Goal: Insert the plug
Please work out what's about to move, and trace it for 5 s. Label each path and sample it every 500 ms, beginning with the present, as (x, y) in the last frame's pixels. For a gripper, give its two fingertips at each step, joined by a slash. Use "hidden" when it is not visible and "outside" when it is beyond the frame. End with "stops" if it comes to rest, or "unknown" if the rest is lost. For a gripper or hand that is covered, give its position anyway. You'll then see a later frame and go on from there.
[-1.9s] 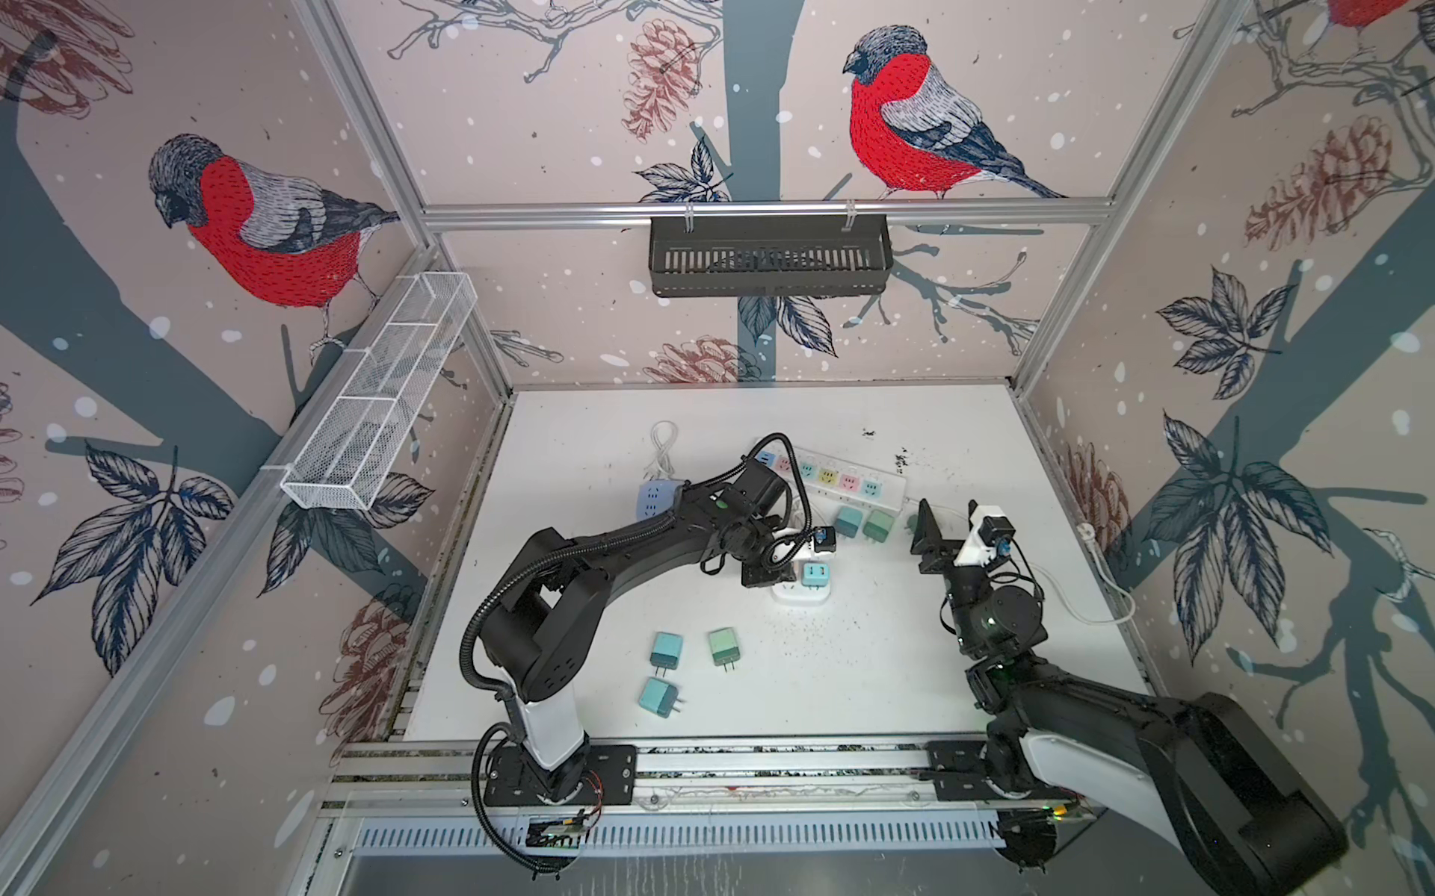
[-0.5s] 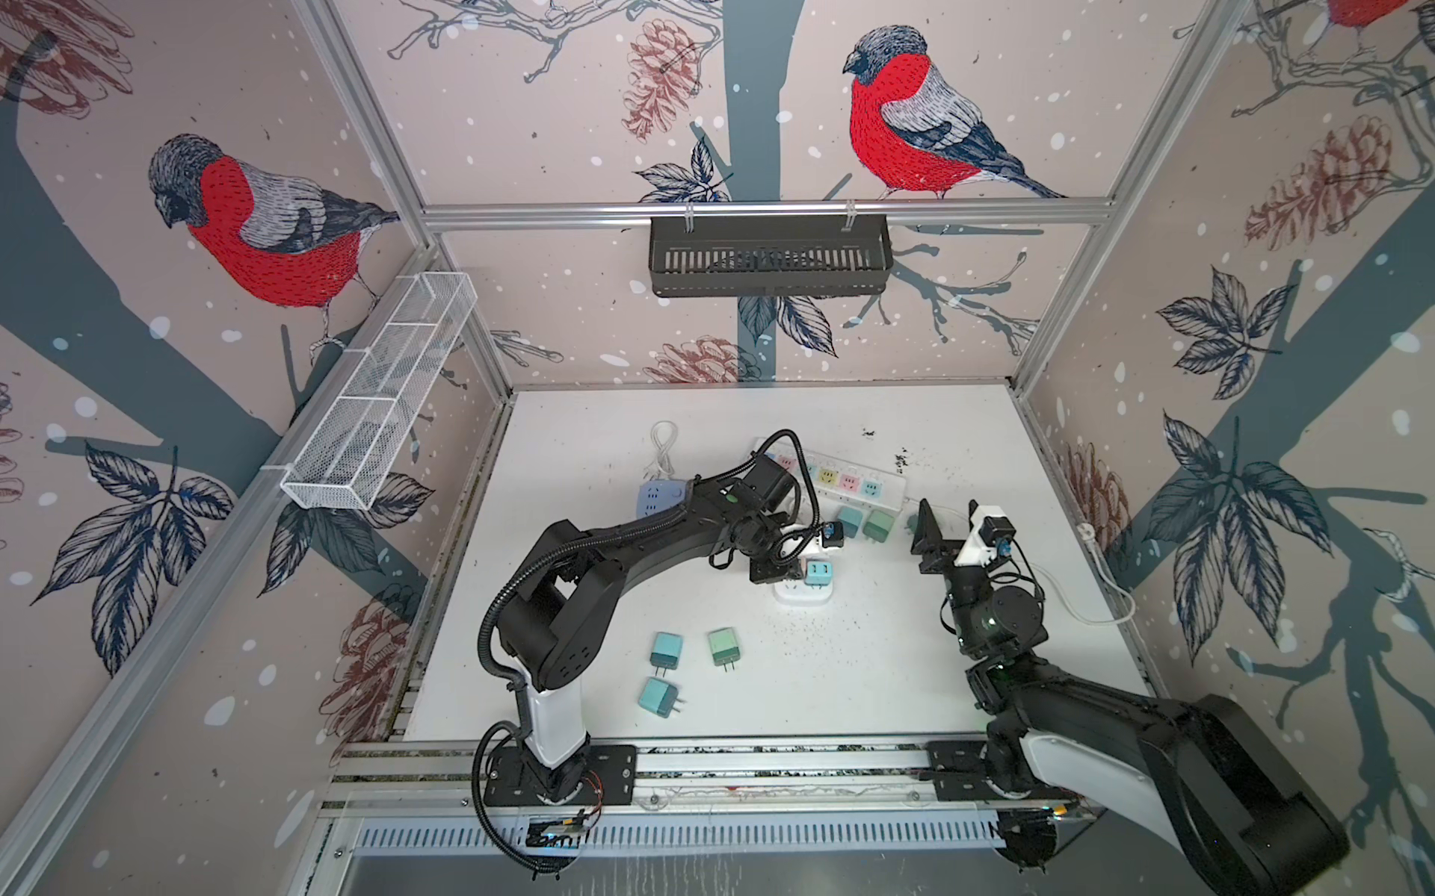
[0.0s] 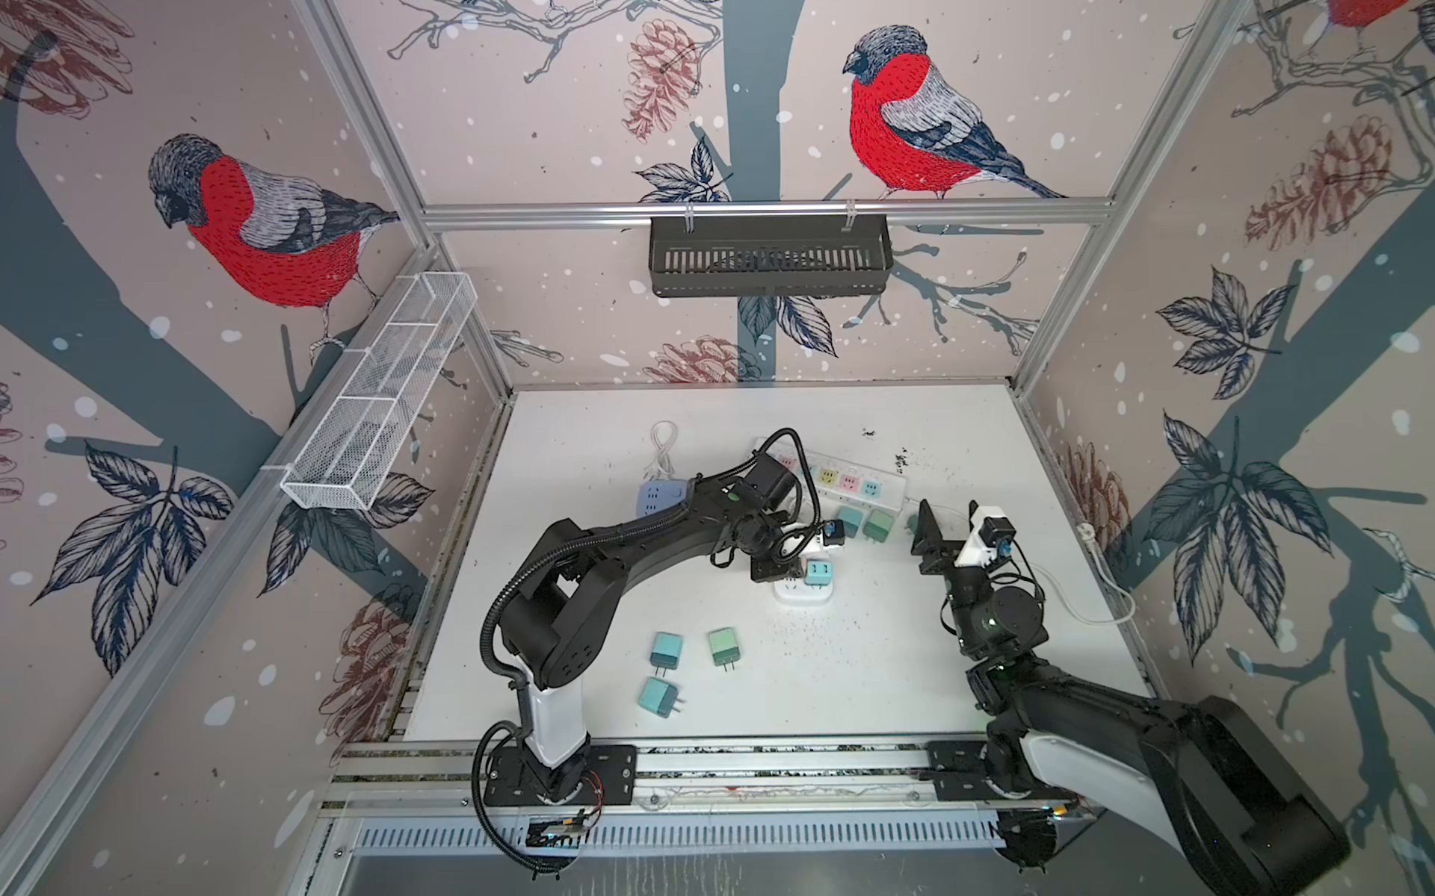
robot's left gripper: (800, 560)/(801, 576) (801, 561)/(801, 577) (798, 566)/(799, 582) (797, 567)/(797, 582) (810, 569)/(811, 585) (793, 534)/(801, 594) (610, 484)/(669, 498) (582, 473)/(634, 452) (600, 461)/(647, 438) (622, 475)/(662, 461) (638, 476)/(671, 466)

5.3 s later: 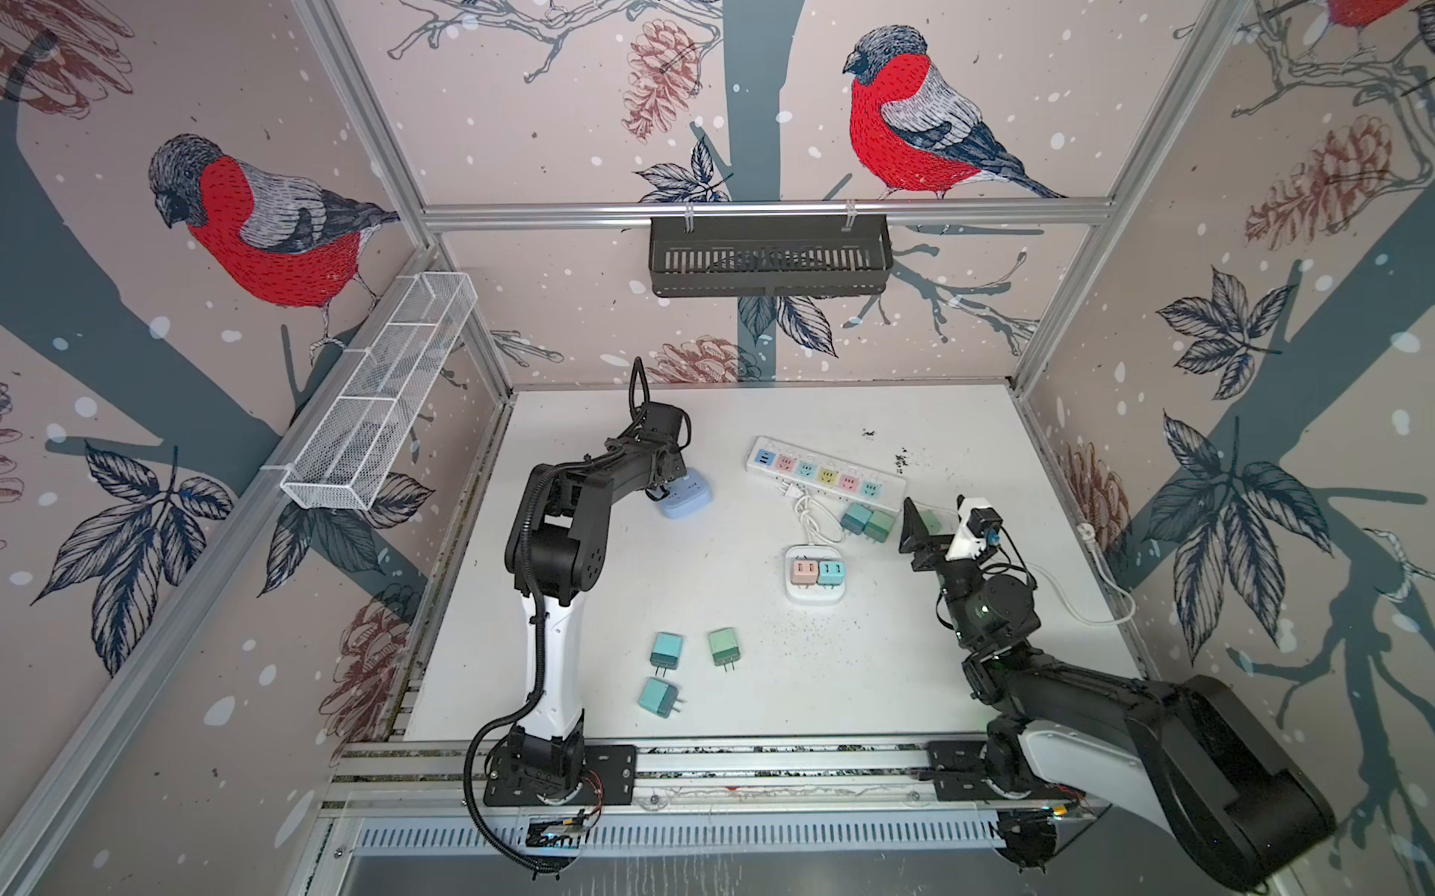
blue square socket block: (682, 493) (687, 528) (700, 567) stops
light green plug: (724, 645) (724, 645) (724, 645) (724, 645) (724, 645) (724, 645) hidden (717, 645) hidden hidden (798, 614)
robot's left gripper: (653, 471)/(661, 468) (658, 482)/(667, 479) (671, 526)/(680, 523) (672, 534)/(687, 529) (633, 511)/(684, 490) (578, 565)/(632, 548) (583, 560)/(637, 548) (585, 560)/(639, 548) (586, 562)/(639, 550) (617, 547)/(665, 541) (669, 563)/(700, 569)
robot's right gripper: (908, 500)/(957, 498) (907, 500)/(956, 498) (905, 496)/(955, 495) (839, 520)/(887, 509) (794, 595)/(840, 578) (716, 646)/(756, 623) (693, 664)/(733, 640) (702, 662)/(735, 643) (708, 655)/(730, 642) (727, 628)/(746, 609) (782, 620)/(803, 601)

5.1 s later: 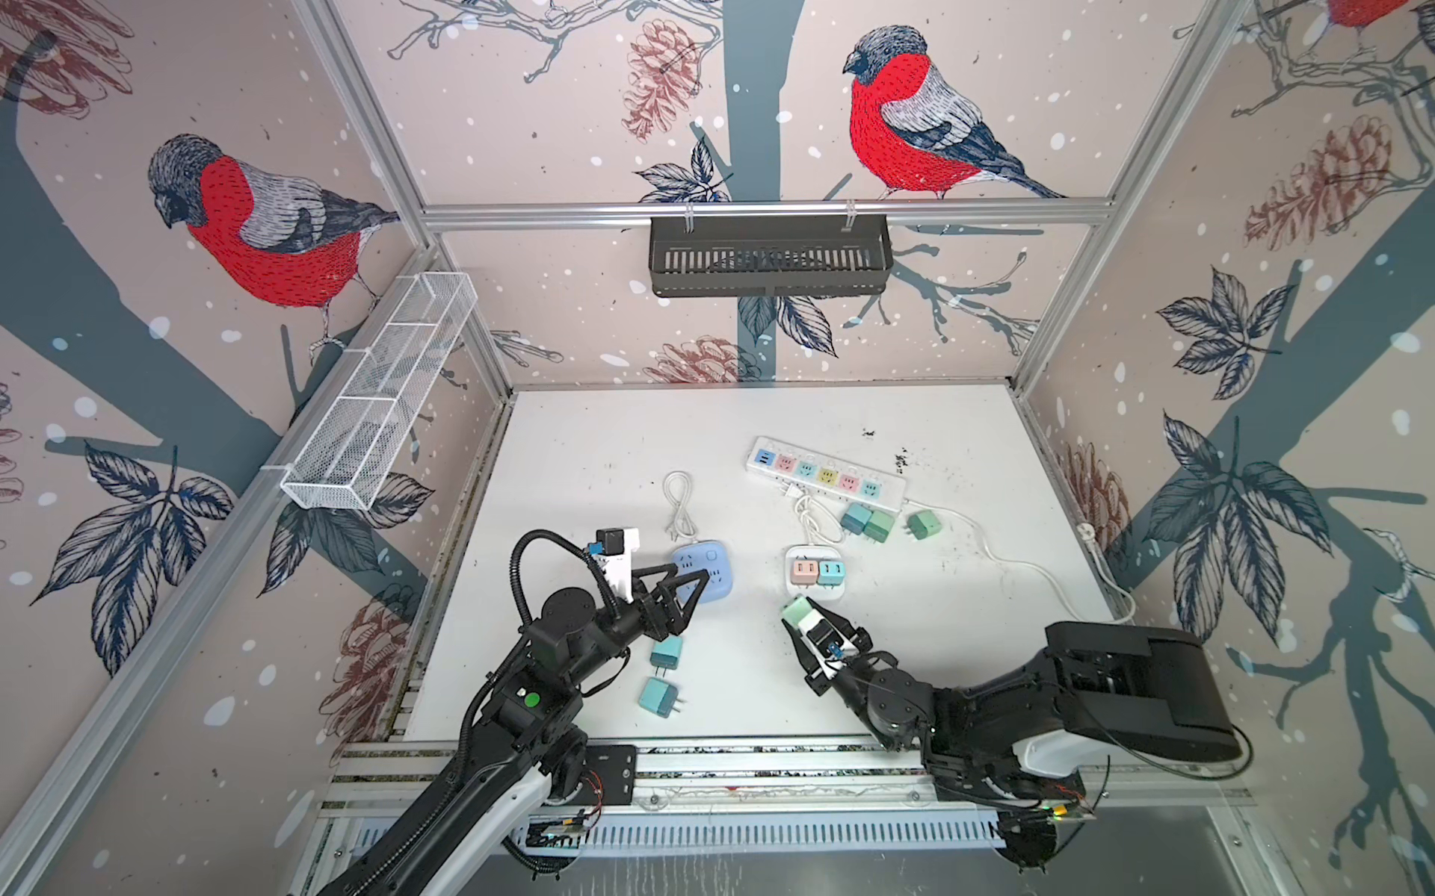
light green plug: (798, 614) (803, 622) (808, 625) (808, 625) (806, 625) (805, 625) (785, 590) (765, 533) hidden hidden hidden
robot's left gripper: (677, 567)/(707, 573) (728, 586)/(755, 603) (764, 602)/(792, 624) (774, 606)/(802, 626) (787, 615)/(806, 629) (796, 620)/(813, 636) (801, 610)/(812, 620) (755, 540)/(769, 548) (739, 441)/(754, 458) (673, 488)/(680, 505) (697, 528)/(701, 545)
robot's right gripper: (785, 621)/(806, 601) (791, 629)/(810, 608) (790, 634)/(809, 611) (787, 635)/(806, 612) (786, 636)/(805, 612) (785, 638)/(804, 614) (783, 637)/(812, 604) (800, 619)/(841, 585) (805, 607)/(850, 574) (812, 602)/(859, 571) (890, 558)/(933, 541)

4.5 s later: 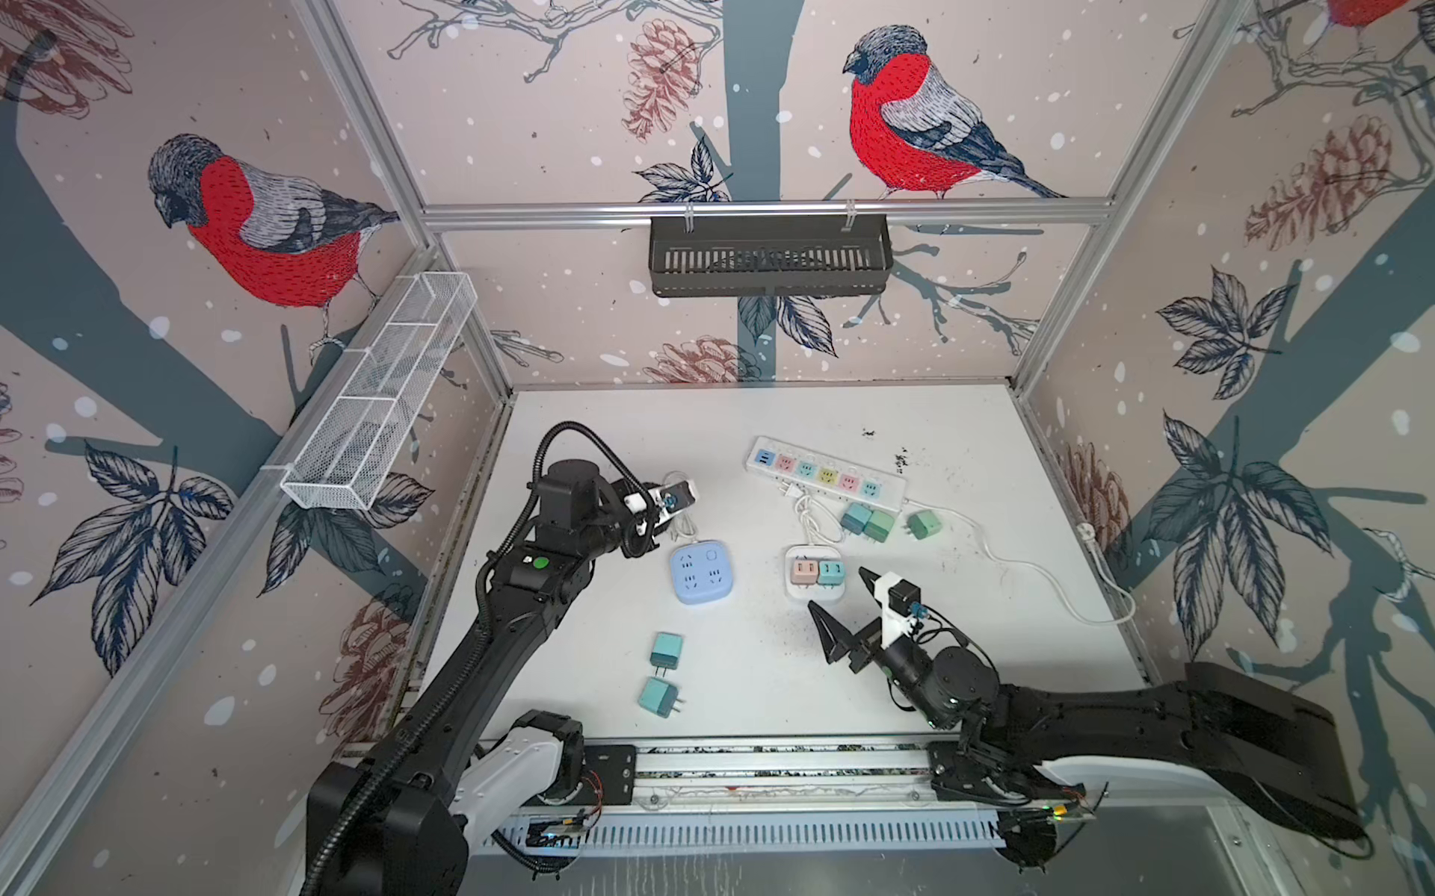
robot's left gripper: (673, 488)/(680, 505) (697, 528)/(701, 545) (712, 550)/(714, 567) (712, 552)/(715, 569) (715, 557)/(717, 572) (717, 555)/(720, 570) (723, 553)/(725, 568) (722, 557)/(723, 572) (722, 559)/(724, 573) (714, 555)/(719, 580) (720, 503)/(734, 560)
robot's right gripper: (812, 602)/(859, 571) (890, 558)/(933, 541) (872, 562)/(921, 546) (852, 571)/(903, 557) stops

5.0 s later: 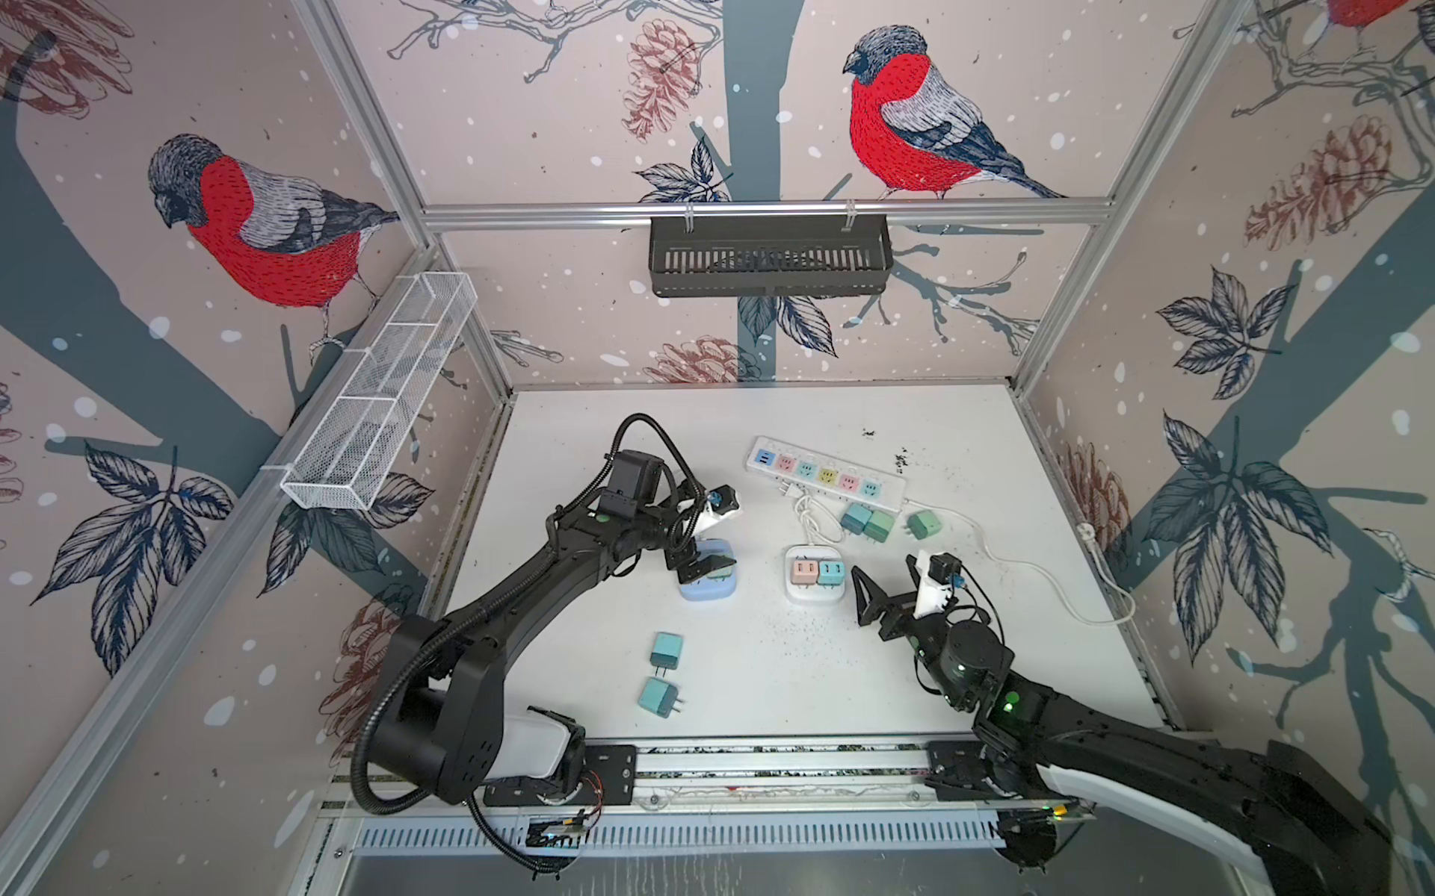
robot's left gripper: (720, 504)/(734, 560) (638, 464)/(685, 453) (594, 535)/(638, 517) (557, 571)/(609, 547) (551, 568)/(602, 540) (547, 566)/(596, 536) (536, 576)/(584, 541) stops
robot's right gripper: (855, 569)/(906, 559) (857, 566)/(907, 557) (860, 558)/(911, 548) (833, 564)/(887, 552) (756, 594)/(811, 574) (693, 634)/(732, 607) (636, 649)/(675, 621) (636, 648)/(679, 621) (665, 650)/(707, 625) (656, 656)/(698, 630) (658, 651)/(690, 631)

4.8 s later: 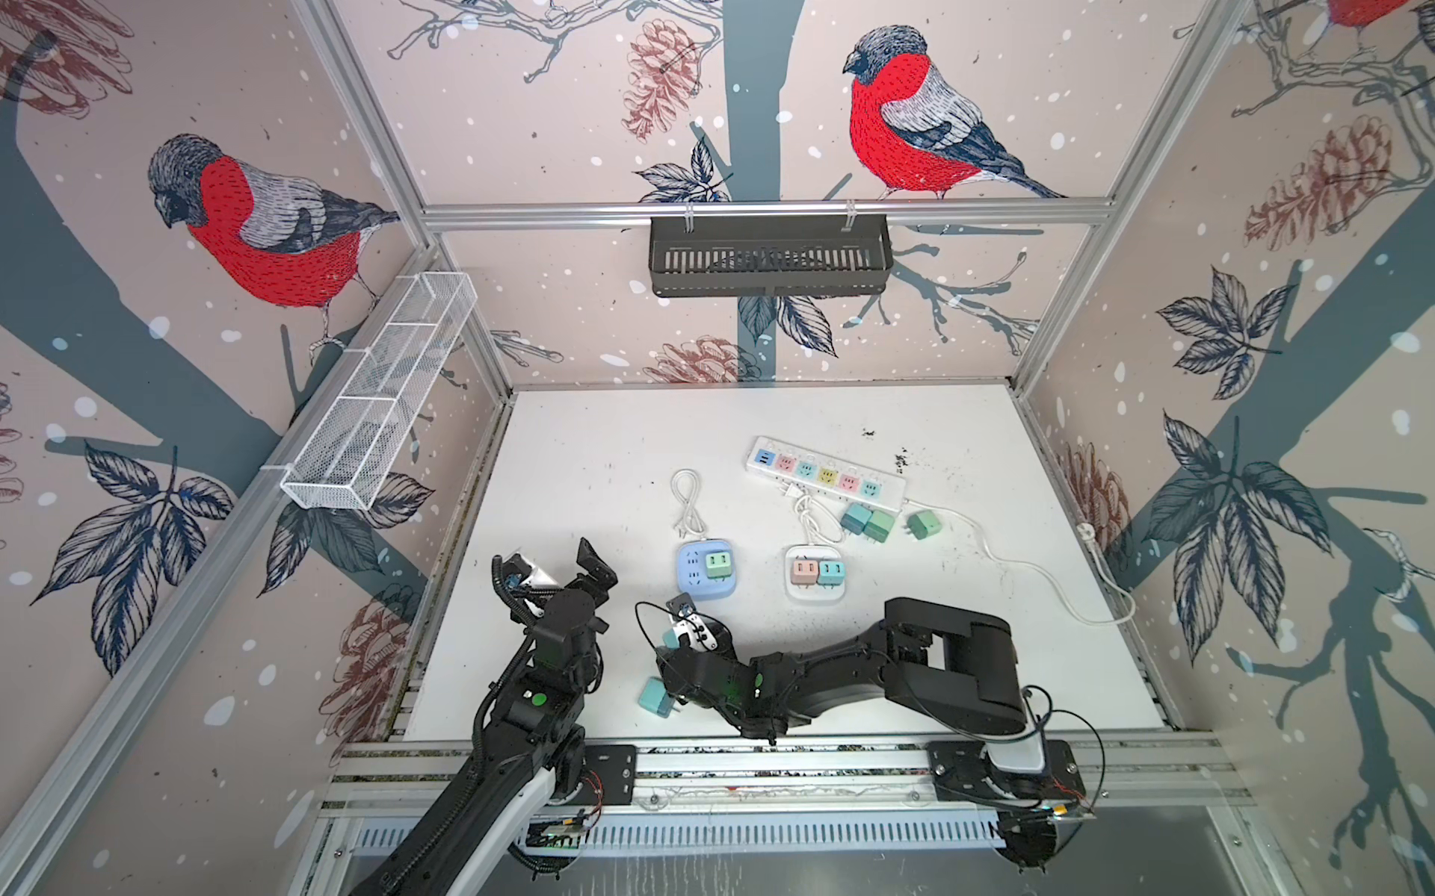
teal plug: (675, 643) (682, 642) (688, 641) (717, 602) (757, 576) (804, 557) (766, 572) (738, 585) (731, 582) (729, 582) (727, 571)
robot's left gripper: (536, 577)/(583, 542) (536, 577)/(584, 542) (539, 576)/(586, 542) (559, 564)/(609, 539) (570, 560)/(621, 541) (609, 538)/(657, 534) (660, 546)/(697, 560) (682, 555)/(712, 575) (718, 569)/(742, 597) (733, 574)/(744, 586) (734, 568)/(743, 577)
robot's right gripper: (657, 652)/(692, 630) (666, 650)/(692, 633) (681, 647)/(703, 633) (709, 618)/(732, 604) (747, 525)/(771, 506) (798, 557)/(820, 534) (751, 583)/(767, 557) (726, 596)/(741, 569) (719, 599)/(734, 572) (718, 597)/(734, 571) (720, 606)/(746, 561)

